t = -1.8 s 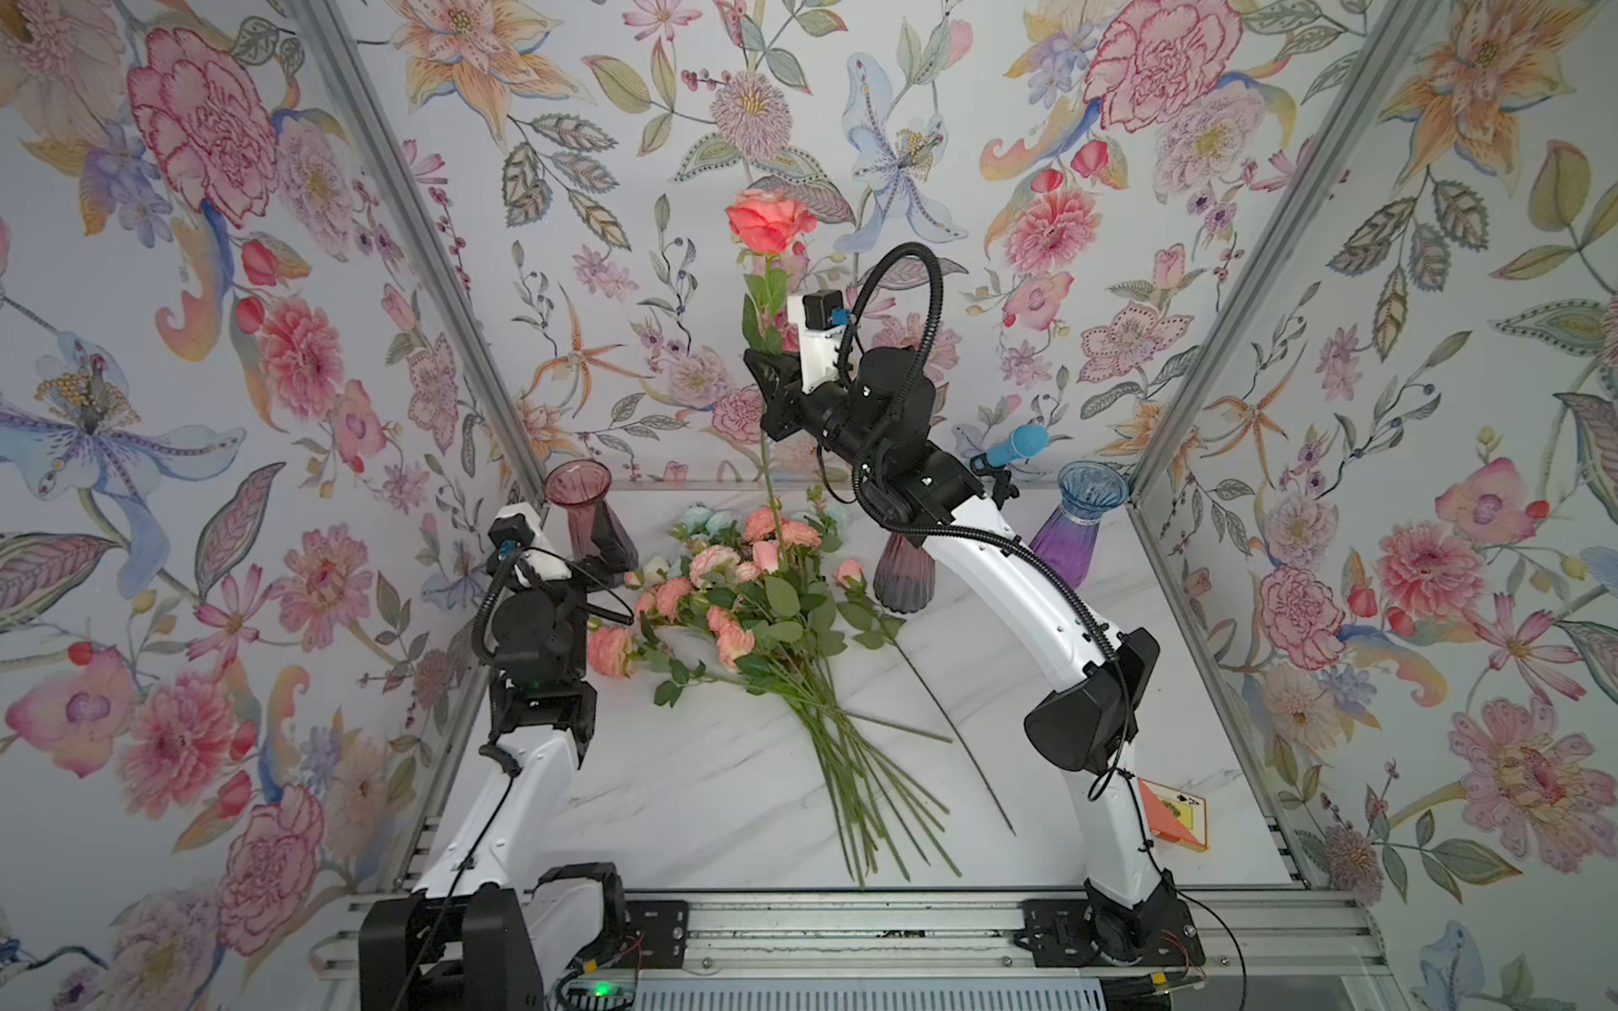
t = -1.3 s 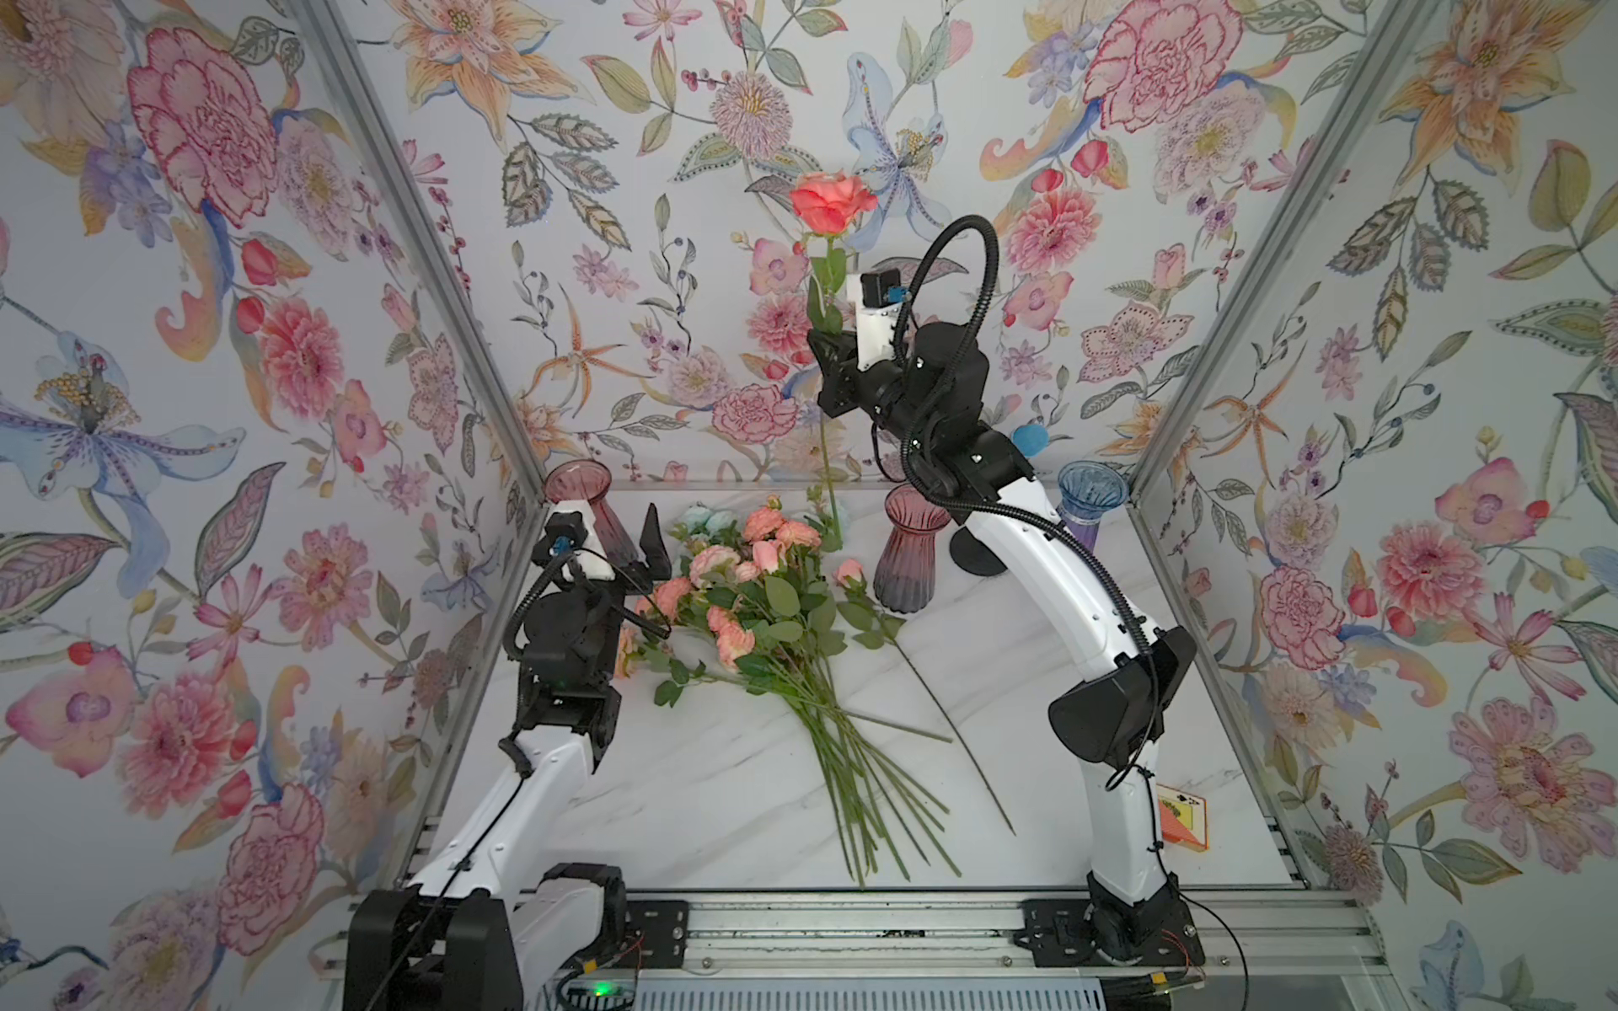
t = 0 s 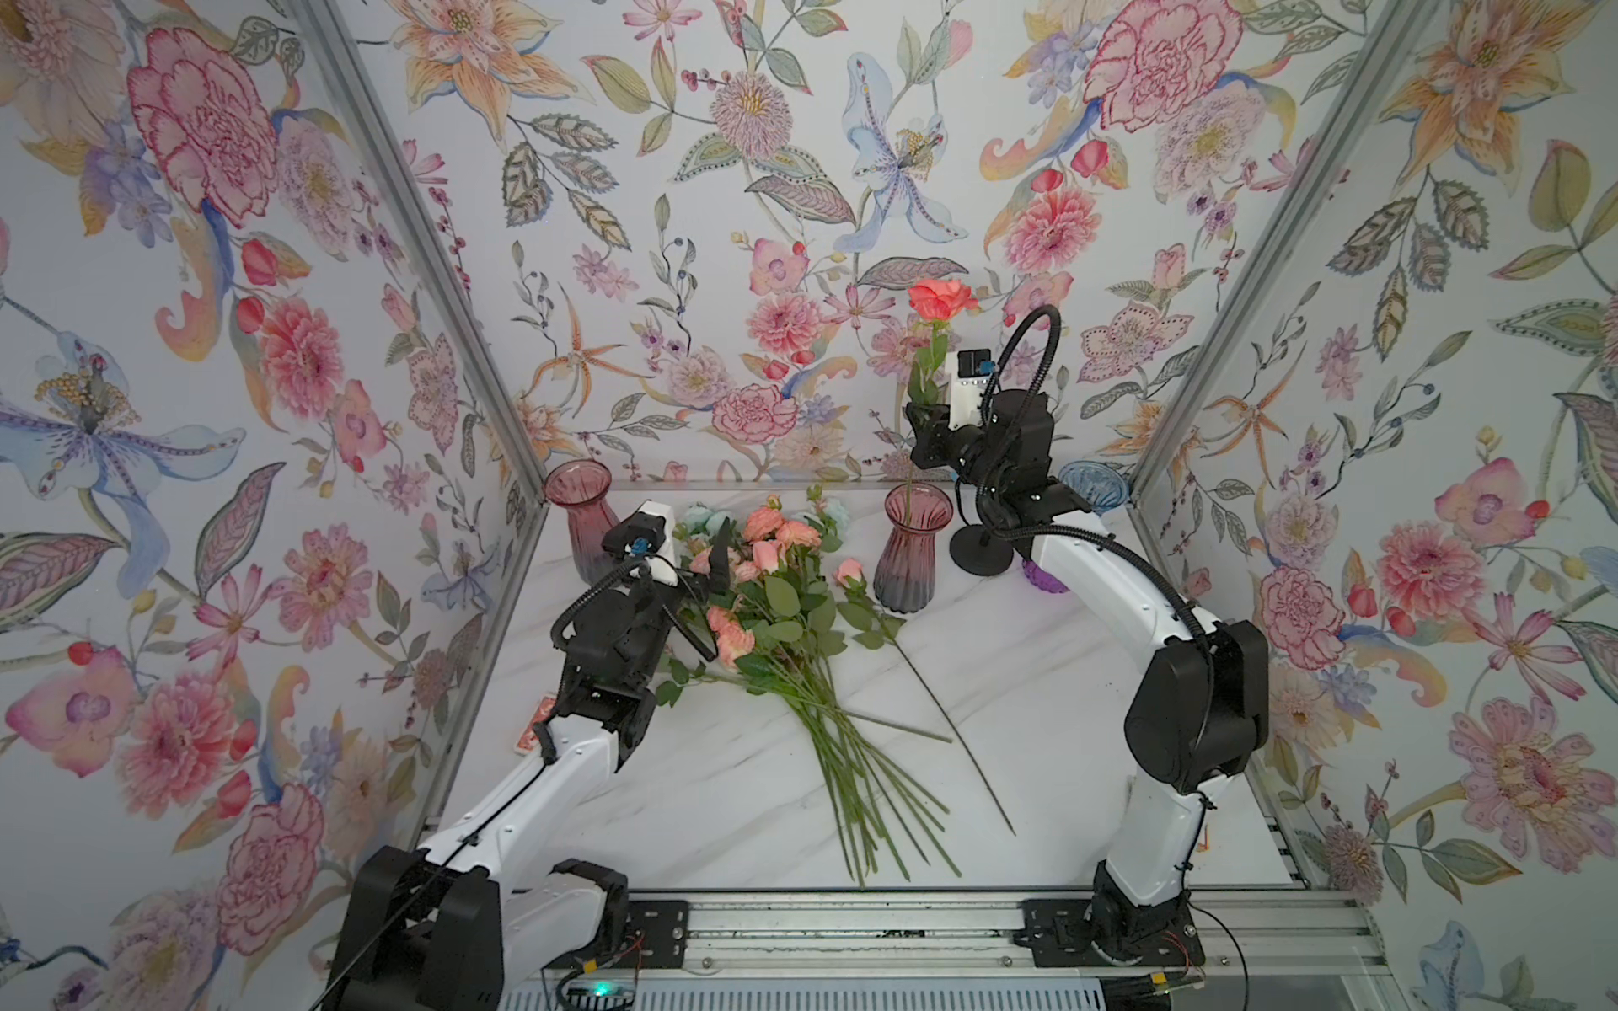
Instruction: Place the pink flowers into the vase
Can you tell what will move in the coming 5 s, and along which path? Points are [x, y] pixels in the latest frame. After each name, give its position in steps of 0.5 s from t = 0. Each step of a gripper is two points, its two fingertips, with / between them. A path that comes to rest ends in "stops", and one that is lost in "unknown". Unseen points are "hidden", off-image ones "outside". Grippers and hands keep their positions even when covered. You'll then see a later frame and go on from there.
single coral-pink rose: [928, 384] [918, 399] [894, 397] stops
peach-pink flower stem with yellow-green bud: [703, 675] [703, 675] [703, 674] [703, 672] [703, 671] [703, 669] [704, 666] [705, 659] [693, 634] [651, 570] [632, 460]
left gripper: [672, 523]/[731, 518] [683, 523]/[736, 521] [688, 543]/[738, 544] [682, 587]/[730, 589] [676, 631]/[722, 635] [679, 658]/[716, 663] [689, 658]/[710, 663] [692, 652]/[704, 657] [685, 633]/[695, 638] [663, 579]/[674, 583] [667, 493]/[680, 493]
right gripper: [908, 407]/[913, 417] [905, 427]/[913, 437] [899, 438]/[913, 479] [892, 473]/[908, 515] [884, 508]/[903, 550] [879, 529]/[899, 572] [877, 531]/[898, 574] [871, 537]/[894, 580] [835, 574]/[870, 613] [774, 610]/[819, 642] [710, 589]/[753, 614]

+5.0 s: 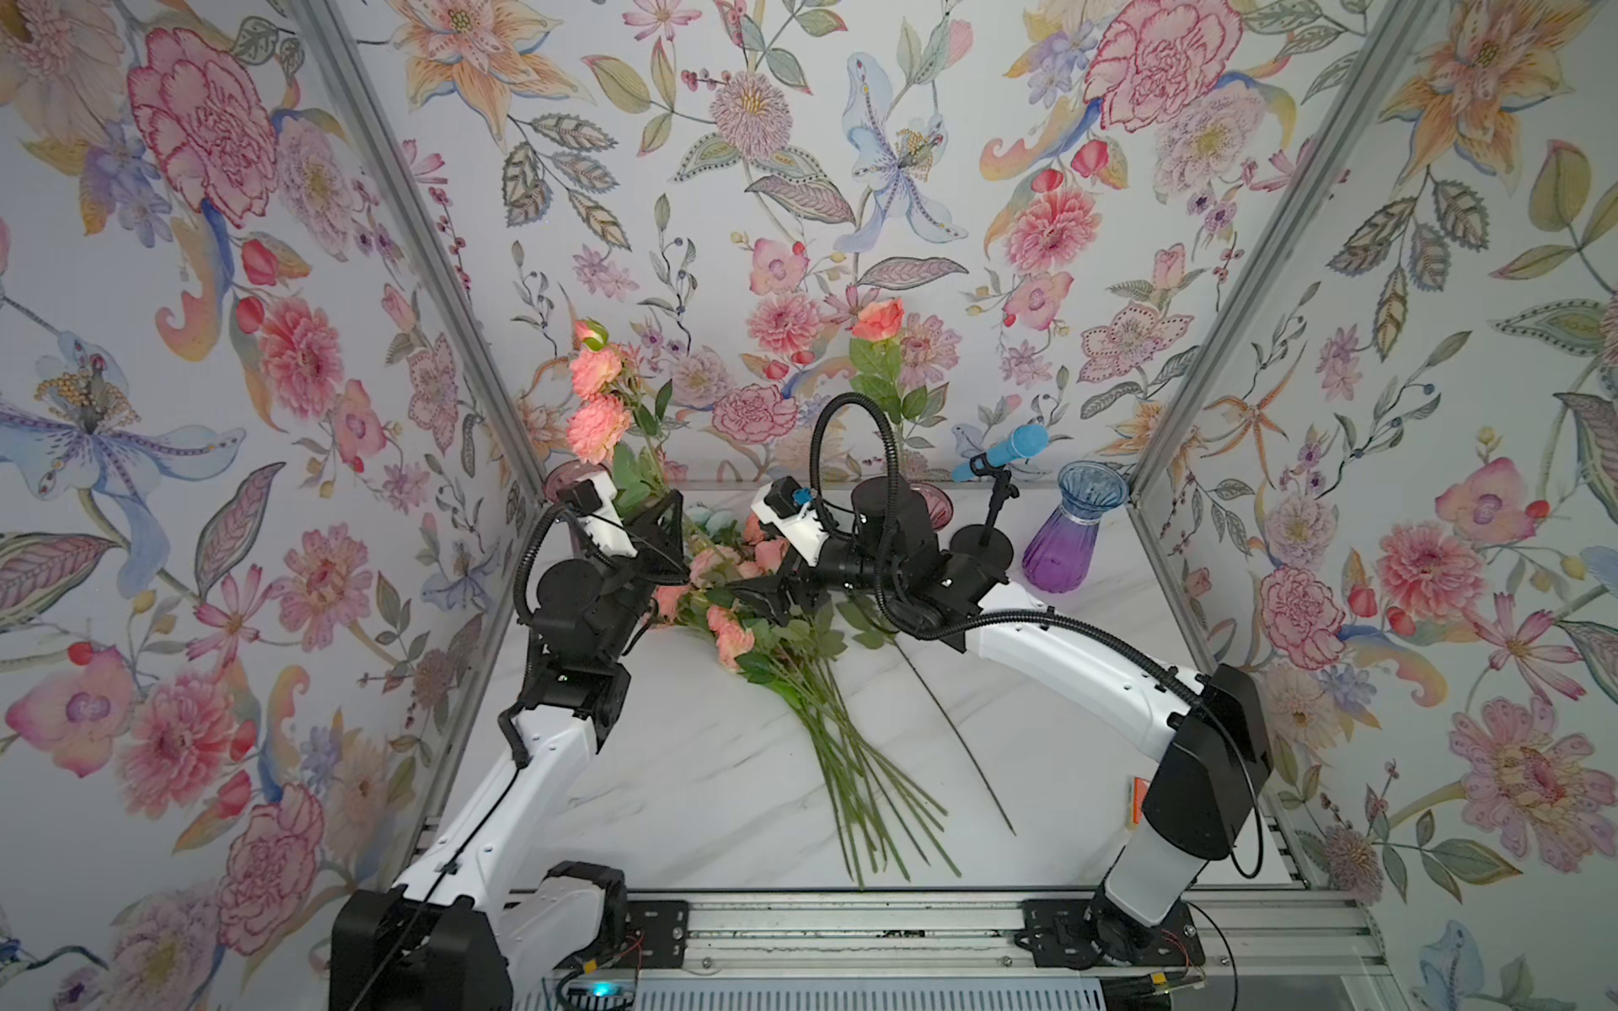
peach-pink flower stem with yellow-green bud: [632, 460] [650, 442] [654, 431] [743, 355] [895, 241] [1003, 197] [1029, 227] [961, 318] [918, 350] [904, 350] [899, 351]
left gripper: [667, 493]/[680, 493] [683, 483]/[693, 483] [677, 475]/[703, 478] [659, 471]/[712, 479] [650, 470]/[717, 480] [651, 469]/[719, 480] [655, 469]/[723, 481] [663, 472]/[729, 482] [669, 479]/[735, 489] [693, 513]/[746, 519] [726, 559]/[756, 563]
right gripper: [710, 589]/[753, 614] [703, 546]/[741, 576] [701, 514]/[716, 524] [762, 452]/[772, 461] [868, 348]/[877, 358] [949, 303]/[956, 313] [975, 327]/[982, 337] [933, 398]/[939, 408] [909, 432]/[916, 444] [883, 469]/[901, 506] [857, 518]/[879, 558]

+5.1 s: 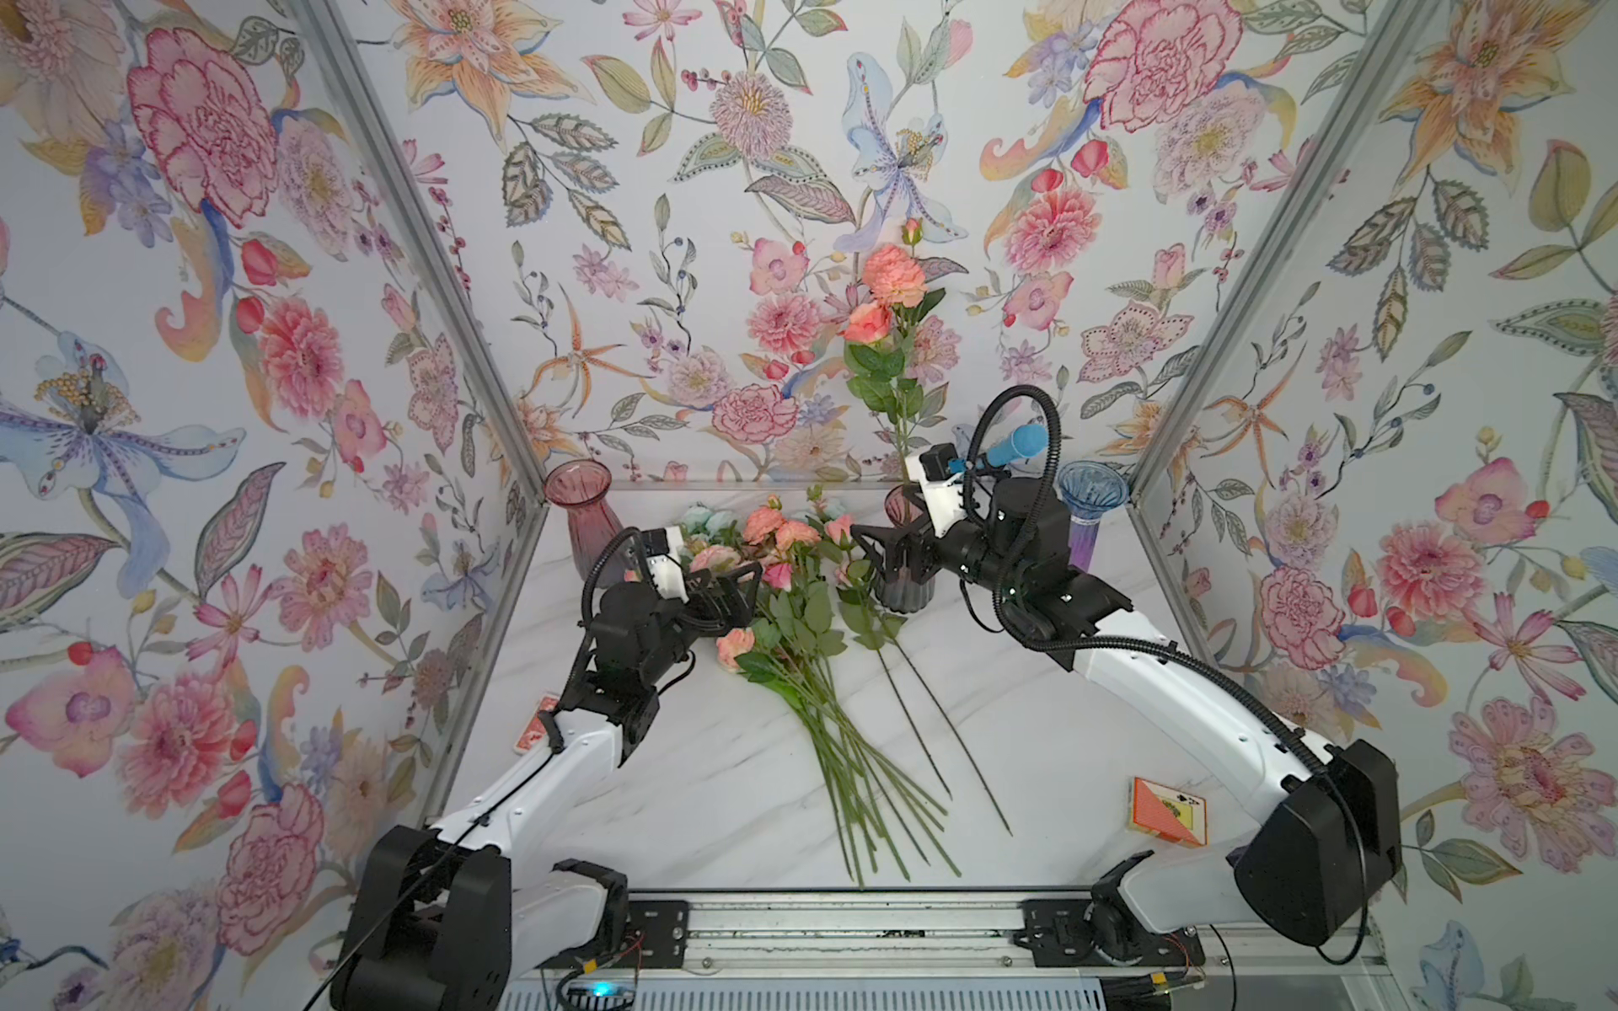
salmon-pink two-bloom flower stem: [779, 672] [779, 672] [779, 672] [779, 670] [796, 639] [809, 614] [819, 579] [802, 528] [782, 523] [771, 573] [782, 580]
left gripper: [733, 569]/[759, 571] [723, 564]/[743, 561] stops
right gripper: [852, 528]/[875, 569] [779, 647]/[814, 677] [780, 660]/[808, 688] [786, 660]/[796, 670] [806, 629]/[817, 639] [822, 579]/[832, 589] [844, 513]/[852, 523] [835, 477]/[843, 487] [799, 488]/[807, 501] [775, 558]/[790, 580] [794, 598]/[815, 622]

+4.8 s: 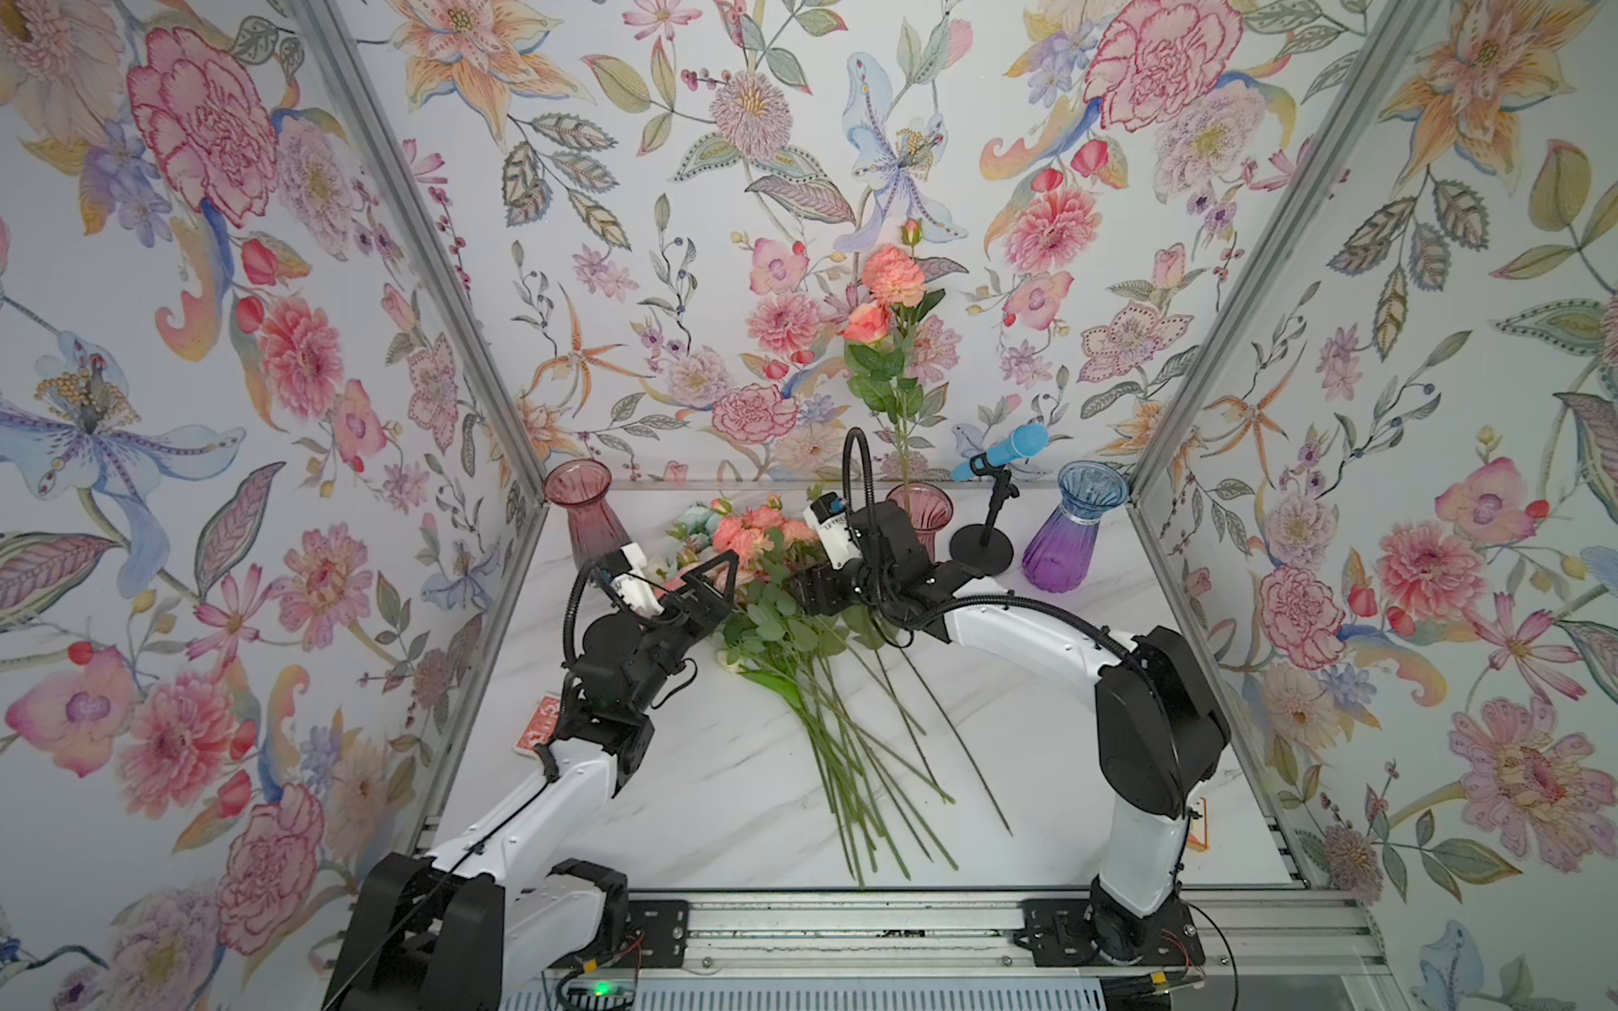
salmon-pink two-bloom flower stem: [781, 576] [784, 585] [784, 585] [771, 552] [748, 531] [733, 524] [728, 517] [720, 506] [713, 501] [737, 482] [793, 449]
left gripper: [728, 554]/[736, 571] [731, 556]/[738, 573] [736, 556]/[743, 572] [748, 543]/[754, 560] [759, 534]/[765, 548] [756, 532]/[763, 542] [747, 529]/[756, 536] [741, 522]/[751, 527] [739, 516]/[750, 522] [744, 510]/[754, 519] [750, 502]/[760, 514]
right gripper: [784, 584]/[806, 612] [810, 619]/[828, 638] [830, 644]/[843, 657] [822, 630]/[835, 641] [807, 618]/[820, 630] [788, 607]/[808, 630] [773, 599]/[800, 631] [758, 573]/[786, 606] [750, 553]/[770, 577] [767, 544]/[780, 557] [802, 518]/[815, 531]

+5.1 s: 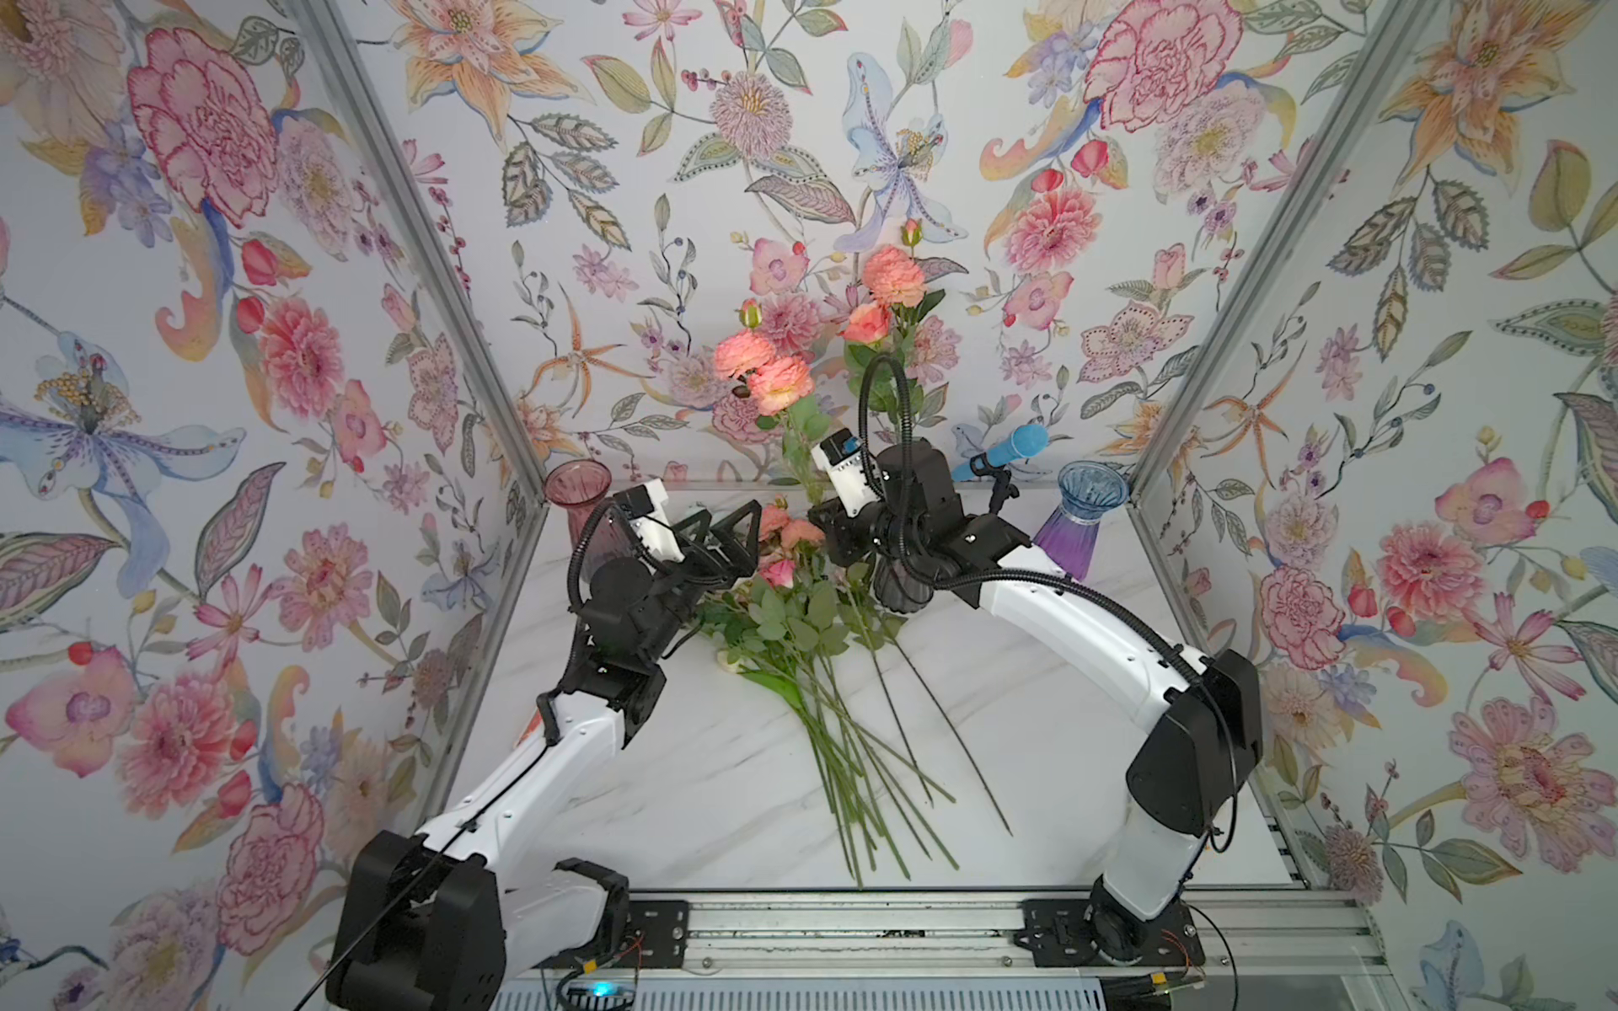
salmon-pink two-bloom flower stem: [804, 442] [933, 291] [957, 281] [940, 321] [920, 374] [914, 406] [905, 425] [892, 425] stops
left gripper: [751, 500]/[761, 513] [703, 505]/[753, 500] [697, 505]/[753, 502] [693, 504]/[752, 503] [690, 502]/[751, 502] [688, 501]/[751, 501] [686, 499]/[750, 499] [682, 497]/[747, 497] [678, 501]/[742, 500] [675, 510]/[737, 508] [670, 518]/[733, 516]
right gripper: [809, 513]/[822, 526] [923, 399]/[930, 409] [932, 377]/[940, 387] [922, 404]/[928, 416] [909, 445]/[915, 462] [899, 466]/[907, 492] [887, 486]/[900, 521] [875, 507]/[895, 548] [850, 556]/[875, 595] [818, 622]/[845, 656] [796, 662]/[819, 687]

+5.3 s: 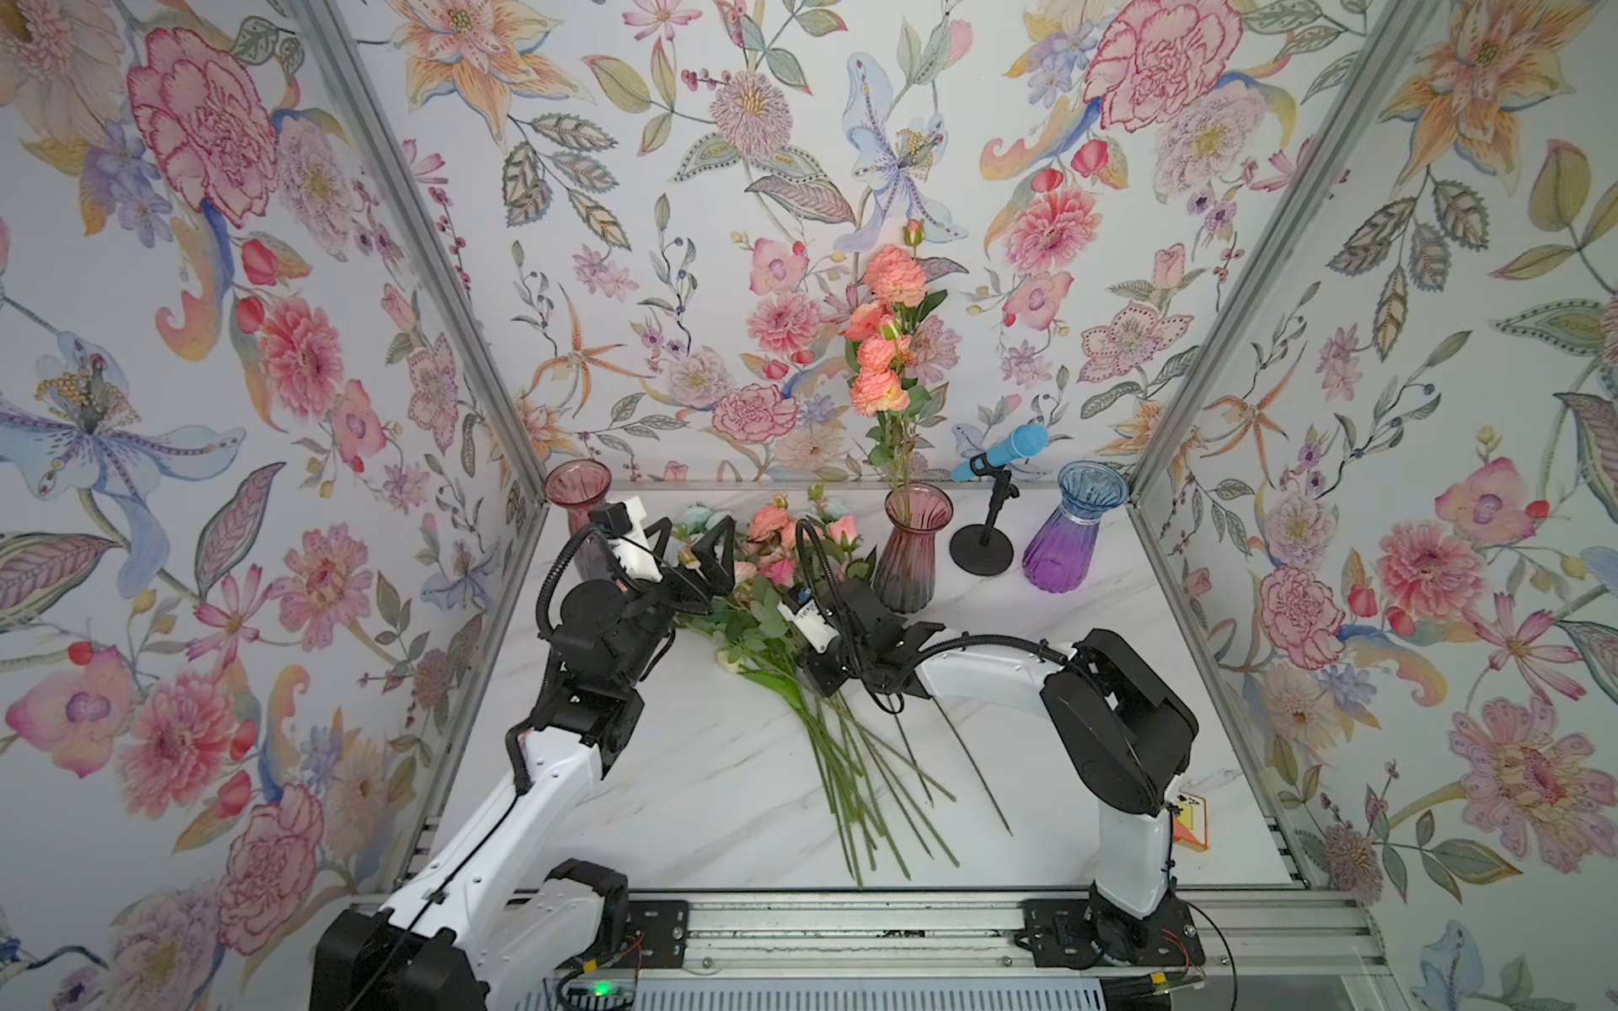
pale pink two-bloom flower stem: [771, 627] [779, 614] [789, 561] [786, 511] [764, 493] [744, 484] [735, 482] [736, 466] [720, 388] [715, 270] [713, 241]
left gripper: [667, 521]/[731, 518] [665, 521]/[728, 518] [688, 521]/[748, 511] [715, 513]/[761, 493] [734, 494]/[769, 483] [751, 482]/[773, 478] [759, 477]/[769, 476] [760, 463]/[771, 463] [755, 391]/[767, 393] [761, 273]/[771, 275] [767, 237]/[780, 242]
right gripper: [799, 662]/[809, 672] [814, 645]/[824, 655] [829, 602]/[839, 612] [824, 559]/[834, 569] [805, 535]/[815, 547] [788, 523]/[799, 536] [775, 527]/[795, 556] [770, 536]/[798, 576] [866, 516]/[888, 559] [930, 505]/[946, 554] [945, 505]/[956, 554]

